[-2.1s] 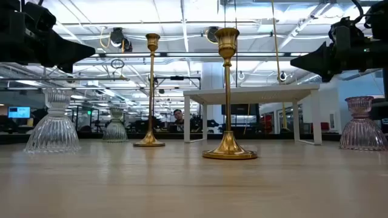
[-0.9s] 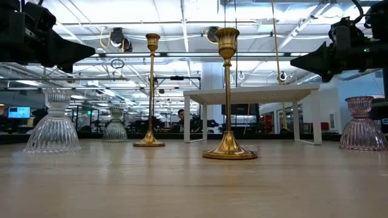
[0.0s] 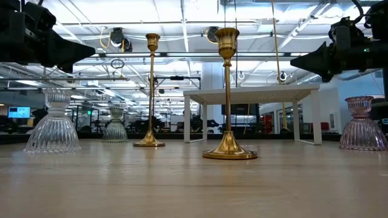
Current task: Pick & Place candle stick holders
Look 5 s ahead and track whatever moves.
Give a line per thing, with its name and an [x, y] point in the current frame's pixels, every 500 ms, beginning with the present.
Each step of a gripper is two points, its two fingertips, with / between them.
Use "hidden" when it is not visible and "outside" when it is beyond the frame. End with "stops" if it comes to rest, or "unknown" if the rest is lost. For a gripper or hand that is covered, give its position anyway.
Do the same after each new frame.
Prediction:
robot's left gripper: [95, 52]/[95, 52] [95, 52]/[95, 52] [95, 52]/[95, 52] [95, 52]/[95, 52] [95, 52]/[95, 52] [95, 52]/[95, 52] [96, 45]/[95, 45] [99, 53]/[99, 52] [96, 72]/[98, 71] [103, 93]/[107, 91] [105, 113]/[111, 111]
robot's right gripper: [296, 78]/[296, 78] [296, 78]/[296, 78] [296, 78]/[296, 78] [296, 78]/[296, 78] [296, 78]/[296, 78] [296, 78]/[296, 78] [296, 77]/[296, 77] [296, 77]/[296, 77] [298, 54]/[298, 54] [295, 47]/[293, 53] [291, 50]/[288, 56]

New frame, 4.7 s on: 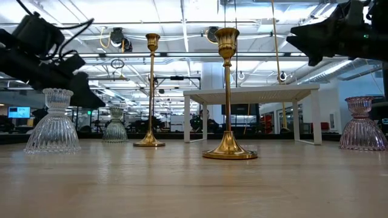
green glass candle holder: [115, 126] [115, 126] [116, 126] [116, 126] [117, 124] [121, 117] [142, 95] [163, 72] [177, 56] [190, 53] [210, 70]
robot's left gripper: [101, 107]/[106, 106] [107, 115]/[113, 114] [113, 119]/[119, 118] [121, 122]/[127, 122] [125, 122]/[130, 123] [130, 114]/[135, 115] [149, 95]/[153, 93] [173, 62]/[177, 59] [187, 40]/[192, 36] [197, 48]/[202, 44] [220, 61]/[226, 58]
robot's right gripper: [294, 48]/[291, 54] [290, 51]/[287, 56] [288, 55]/[285, 60] [287, 58]/[284, 62] stops

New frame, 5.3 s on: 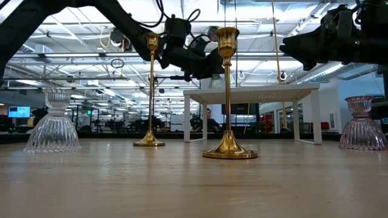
robot's left gripper: [220, 73]/[226, 71] [217, 82]/[224, 79] [217, 84]/[226, 80] [206, 66]/[215, 64] [200, 32]/[206, 27] [202, 30]/[208, 25] [200, 34]/[206, 29] [200, 35]/[205, 29] [199, 37]/[204, 32] stops
robot's right gripper: [287, 59]/[284, 64] [287, 60]/[284, 65] [289, 58]/[285, 63] [311, 64]/[292, 76] [340, 74]/[310, 83] [352, 104]/[319, 108] [344, 0]/[316, 14] outside [360, 14]/[342, 32] outside [380, 121]/[376, 124]

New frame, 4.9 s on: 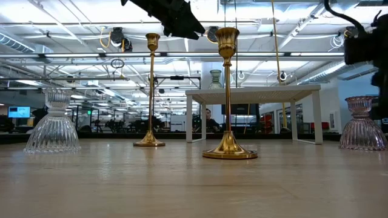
pink glass candle holder: [362, 124] [344, 124] [323, 124] [317, 124] [303, 124] [295, 123] [299, 124] [299, 124] [293, 115] [280, 93] [266, 72]
robot's left gripper: [199, 38]/[204, 32] [199, 38]/[204, 32] [199, 38]/[204, 32] [199, 38]/[204, 32] [198, 40]/[203, 33] [195, 43]/[201, 37] [195, 44]/[200, 37] [195, 44]/[200, 38] [195, 44]/[200, 38] [179, 34]/[182, 24] [166, 17]/[167, 4]
robot's right gripper: [387, 118]/[385, 121] [370, 144]/[364, 142] [350, 137]/[342, 136] [321, 120]/[319, 118] [303, 119]/[301, 117] [296, 101]/[292, 99] [298, 100]/[290, 102] [289, 124]/[282, 123] [286, 135]/[282, 134] [280, 127]/[278, 127] [263, 79]/[260, 83]

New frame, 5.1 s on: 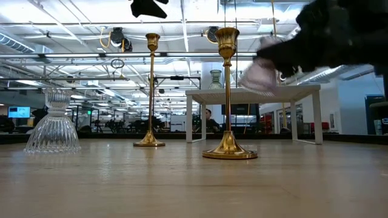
pink glass candle holder: [263, 67] [242, 46] [246, 71] [246, 82] [246, 82] [248, 81] [251, 79] [256, 79] [262, 80] [268, 81] [268, 81]
robot's left gripper: [166, 17]/[167, 4] [165, 14]/[166, 0] [163, 9]/outside [162, 11]/outside [155, 19]/[153, 7] [135, 36]/[132, 25] [114, 25]/[106, 9] [114, 25]/[107, 9] [114, 26]/[107, 10] [114, 26]/[108, 9] [111, 29]/[104, 12]
robot's right gripper: [253, 64]/[251, 68] [236, 39]/[239, 42] [240, 71]/[245, 72] [239, 83]/[244, 84] [240, 81]/[247, 82] [246, 66]/[252, 68] [244, 62]/[250, 64] [250, 77]/[257, 77] [261, 80]/[269, 79] [274, 77]/[281, 76] [272, 70]/[278, 71]

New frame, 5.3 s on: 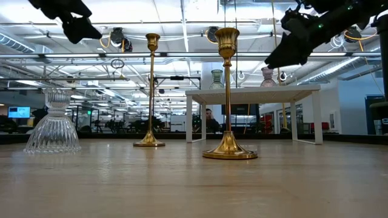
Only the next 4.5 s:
clear glass candle holder: [55, 122] [55, 122] [55, 122] [55, 122] [58, 122] [61, 122] [63, 122] [63, 122] [64, 122] [65, 118]
robot's left gripper: [102, 38]/[91, 18] [82, 71]/[69, 50] [60, 89]/[41, 75] [60, 86]/[47, 79] [64, 107]/[46, 96] [81, 113]/[64, 104] [90, 98]/[76, 84] [83, 113]/[68, 105] [84, 122]/[70, 117] [88, 113]/[82, 110]
robot's right gripper: [267, 65]/[270, 69] [264, 65]/[266, 69] [264, 65]/[266, 69] [264, 65]/[266, 69] [264, 65]/[266, 69] [264, 65]/[266, 69] [265, 65]/[266, 69] [258, 69]/[260, 73] [255, 69]/[257, 72] [255, 69]/[257, 72]

